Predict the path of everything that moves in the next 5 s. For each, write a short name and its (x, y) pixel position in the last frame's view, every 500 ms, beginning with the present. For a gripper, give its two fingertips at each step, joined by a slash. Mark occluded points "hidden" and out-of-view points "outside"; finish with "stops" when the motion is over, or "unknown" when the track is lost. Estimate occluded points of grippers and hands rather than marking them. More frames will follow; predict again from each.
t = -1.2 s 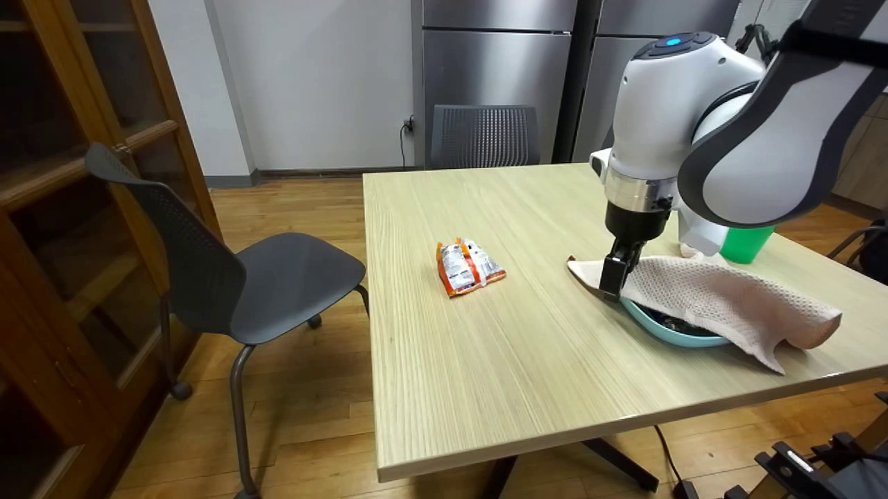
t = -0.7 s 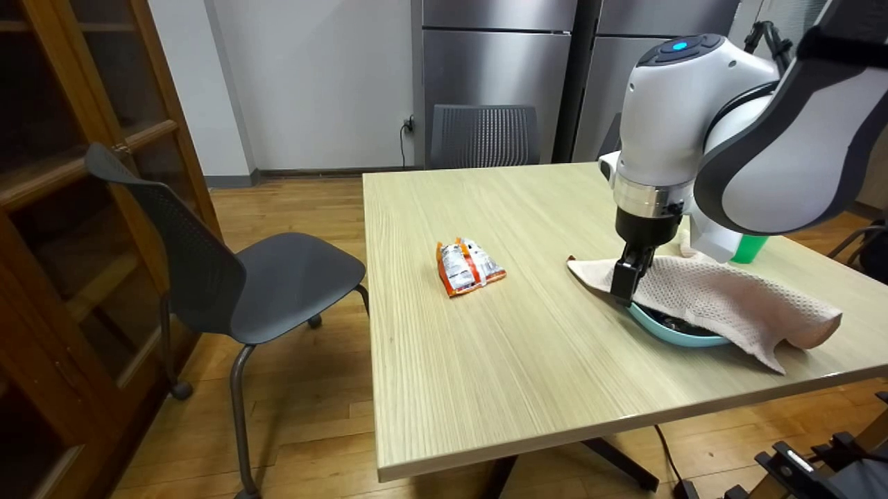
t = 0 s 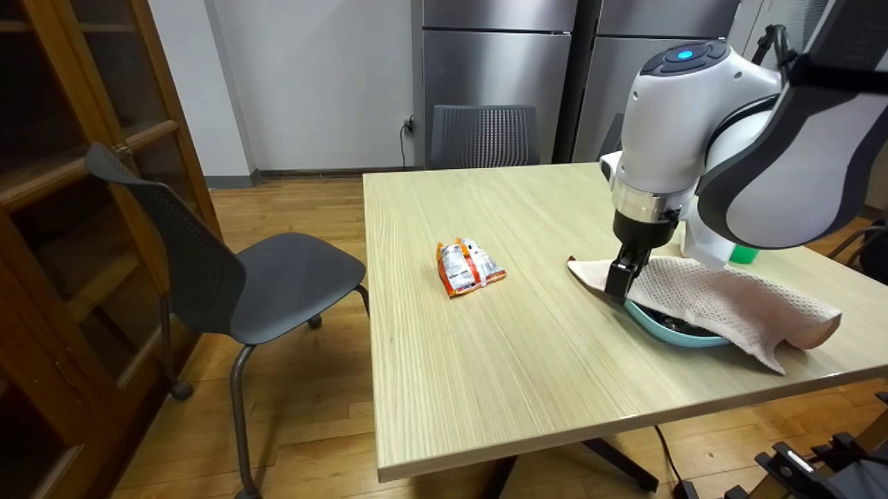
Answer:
cream waffle-weave towel: (713, 301) (713, 301) (716, 300) (663, 269) (663, 270) stops
teal bowl: (681, 312) (681, 312) (685, 308) (662, 279) (662, 280) (665, 282) stops
gripper: (637, 261)/(619, 299) (637, 261)/(619, 300) (628, 277)/(620, 296) (629, 284)/(628, 287) (629, 284)/(628, 287) (633, 289)/(632, 291) (647, 285)/(638, 310) (656, 279)/(646, 322) (674, 290)/(675, 330) (688, 293)/(689, 323) (689, 286)/(691, 310)

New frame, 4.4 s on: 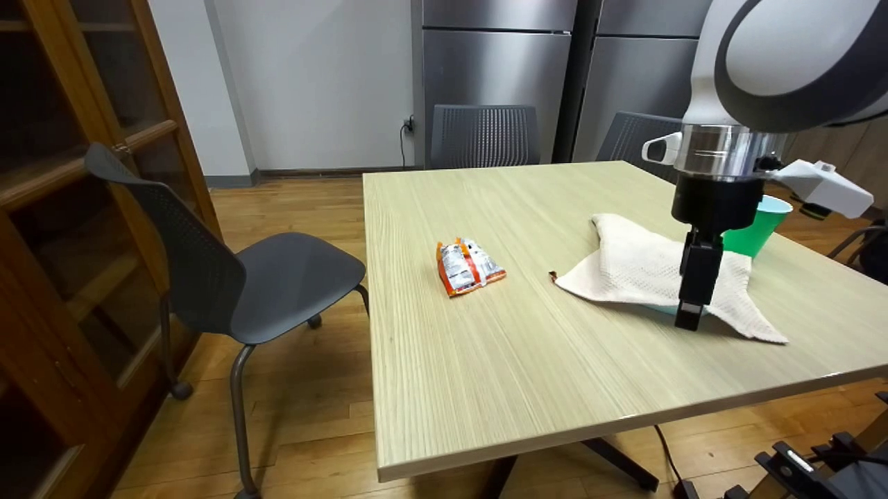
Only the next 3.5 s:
gripper: (686, 293)/(687, 325) (689, 287)/(691, 312) (688, 282)/(692, 305) stops

